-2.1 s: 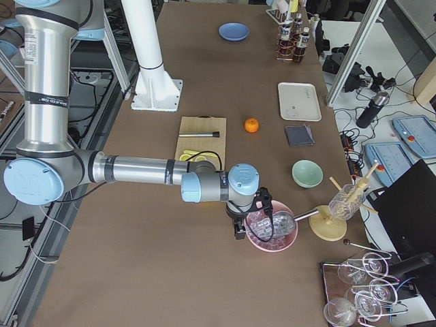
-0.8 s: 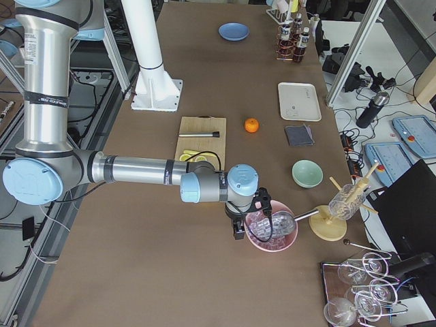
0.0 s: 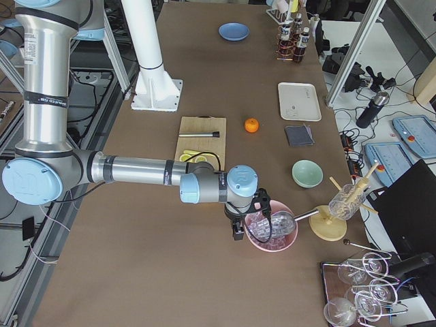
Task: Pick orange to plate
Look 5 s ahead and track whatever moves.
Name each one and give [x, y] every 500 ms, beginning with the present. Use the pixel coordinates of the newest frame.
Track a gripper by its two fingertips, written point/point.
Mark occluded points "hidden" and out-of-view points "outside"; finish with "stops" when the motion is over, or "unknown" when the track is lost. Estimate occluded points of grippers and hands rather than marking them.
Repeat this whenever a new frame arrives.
blue plate: [234, 31] [234, 31] [234, 31] [234, 31] [234, 31] [234, 31] [234, 31] [234, 31] [235, 34] [237, 39] [240, 44]
robot's left gripper: outside/[233, 1] outside/[233, 2] outside/[233, 2] outside/[233, 2] outside/[233, 3] [234, 5]/[232, 11] [232, 18]/[230, 23] [232, 23]/[229, 27] [231, 26]/[230, 28] [231, 28]/[231, 28] [236, 32]/[236, 32]
robot's right gripper: [231, 211]/[236, 234] [231, 211]/[235, 234] [231, 211]/[235, 234] [231, 211]/[235, 234] [229, 212]/[234, 235] [229, 212]/[234, 234] [227, 209]/[231, 232] [225, 209]/[229, 232] [224, 210]/[228, 233] [229, 200]/[233, 223] [239, 165]/[242, 186]

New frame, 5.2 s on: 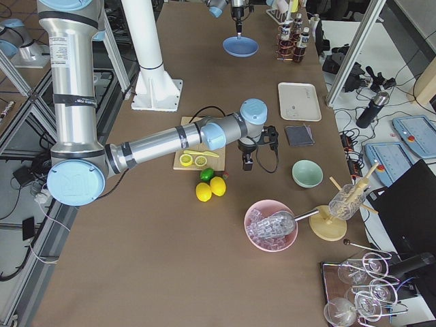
orange: hidden hidden hidden [251, 125] [251, 125] [251, 125] [249, 120] [243, 105] [237, 92] [233, 93] [229, 94]
blue plate: [240, 46] [237, 63] [233, 80] [231, 90] [231, 92] stops
robot's left gripper: [236, 41]/[236, 41] [235, 64]/[235, 64] [230, 79]/[230, 79] [228, 85]/[228, 85] [226, 87]/[226, 87] [225, 87]/[225, 87] [225, 87]/[225, 87] [228, 81]/[229, 84] [238, 64]/[239, 68] [240, 61]/[240, 64] [239, 60]/[240, 64]
robot's right gripper: [242, 150]/[245, 170] [246, 123]/[247, 139] [247, 118]/[248, 132] [247, 116]/[248, 130] [248, 117]/[248, 130] [250, 117]/[251, 130] [251, 119]/[251, 131] [250, 111]/[251, 121] [236, 88]/[235, 98] [227, 89]/[226, 98] [227, 90]/[225, 100]

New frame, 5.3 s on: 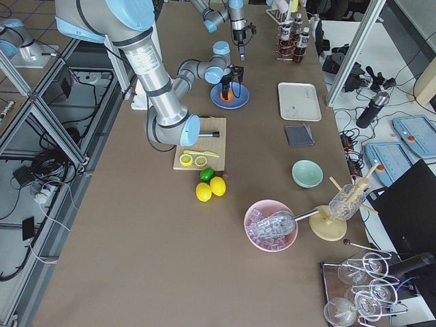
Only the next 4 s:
robot's left gripper: [239, 60]/[240, 64] [246, 46]/[246, 51] [250, 19]/[249, 23] [245, 2]/[244, 5] outside outside stops
robot's right gripper: [228, 89]/[226, 100] [243, 90]/[242, 103] [258, 134]/[263, 150] [252, 194]/[261, 215] [244, 217]/[254, 240] stops

